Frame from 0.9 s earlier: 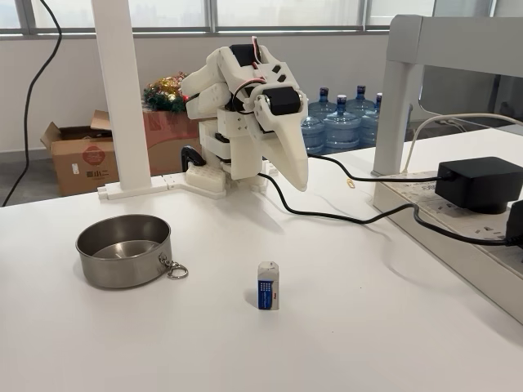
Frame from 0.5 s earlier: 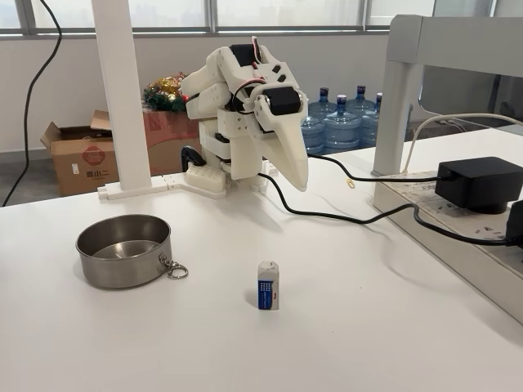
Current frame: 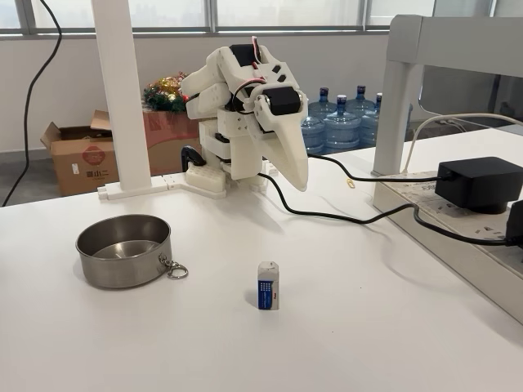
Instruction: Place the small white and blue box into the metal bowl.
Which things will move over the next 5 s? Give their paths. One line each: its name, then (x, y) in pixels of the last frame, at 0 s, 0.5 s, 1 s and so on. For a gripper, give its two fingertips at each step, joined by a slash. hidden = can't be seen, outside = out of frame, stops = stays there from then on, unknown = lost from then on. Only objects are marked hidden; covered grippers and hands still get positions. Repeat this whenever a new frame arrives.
gripper: (301, 185)/(301, 184) (301, 185)/(301, 184) (301, 185)/(301, 184) (301, 185)/(301, 184) (294, 198)/(294, 198) (272, 208)/(271, 208) (262, 207)/(261, 207) (255, 219)/(252, 219) (266, 238)/(239, 240) (277, 250)/(245, 253) (284, 258)/(235, 263)

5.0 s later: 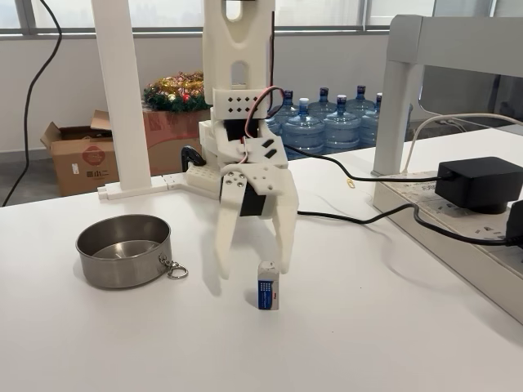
small white and blue box: (268, 286) (269, 286) (270, 286) (270, 286) (270, 287) (196, 229) (99, 194) (114, 223) (128, 252) stops
gripper: (284, 258)/(235, 263) (294, 268)/(243, 275) (291, 274)/(239, 282) (290, 275)/(264, 279) (280, 278)/(268, 280) (207, 220)/(194, 220) (114, 192)/(105, 190) (120, 194)/(103, 191) (225, 165)/(225, 165) (361, 127)/(361, 126) (319, 176)/(319, 175)

